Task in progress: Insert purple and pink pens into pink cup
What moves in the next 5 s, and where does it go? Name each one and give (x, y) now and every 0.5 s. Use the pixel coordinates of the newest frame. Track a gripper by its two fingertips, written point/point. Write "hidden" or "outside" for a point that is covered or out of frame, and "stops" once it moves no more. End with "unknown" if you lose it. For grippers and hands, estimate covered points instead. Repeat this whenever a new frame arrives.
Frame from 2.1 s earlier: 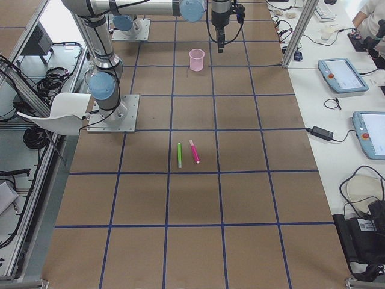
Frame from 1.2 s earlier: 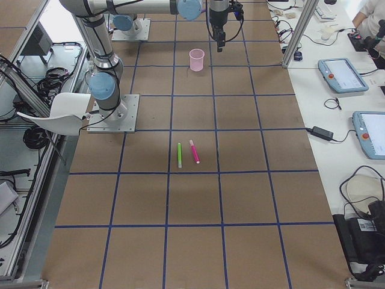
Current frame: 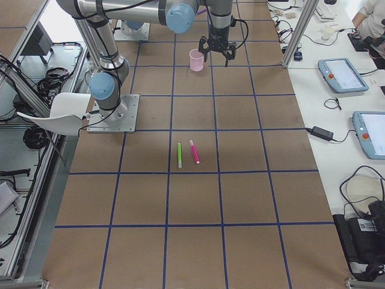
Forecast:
purple pen: (200, 12) (200, 12) (200, 12) (200, 12) (200, 11) (202, 7) (203, 2) hidden hidden hidden hidden
left gripper: (205, 61)/(226, 66) (197, 93)/(219, 95) (189, 124)/(211, 123) (187, 141)/(208, 139) (186, 156)/(204, 153) (187, 157)/(204, 154) (188, 159)/(204, 156) (192, 158)/(200, 156) (194, 157)/(198, 155) (198, 139)/(202, 138) (206, 103)/(209, 102)

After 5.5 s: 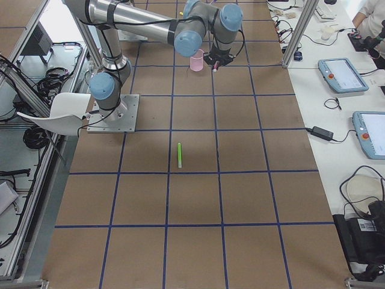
pink pen: (215, 66) (213, 43) (208, 44) (202, 47) (197, 50) (196, 56) (197, 61) stops
purple pen: hidden hidden hidden hidden (215, 2) hidden hidden hidden (203, 43) (202, 45) (201, 49)
left gripper: (214, 65)/(218, 66) (211, 42)/(216, 43) (206, 42)/(210, 42) (200, 44)/(205, 44) (194, 47)/(199, 47) (195, 46)/(207, 47) (197, 45)/(214, 47) (203, 46)/(212, 50) (208, 47)/(210, 53) stops

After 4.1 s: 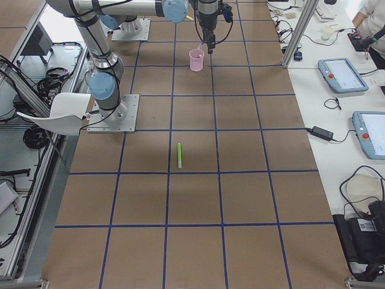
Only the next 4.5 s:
purple pen: (203, 43) (202, 46) (201, 50) (200, 53) (199, 54) stops

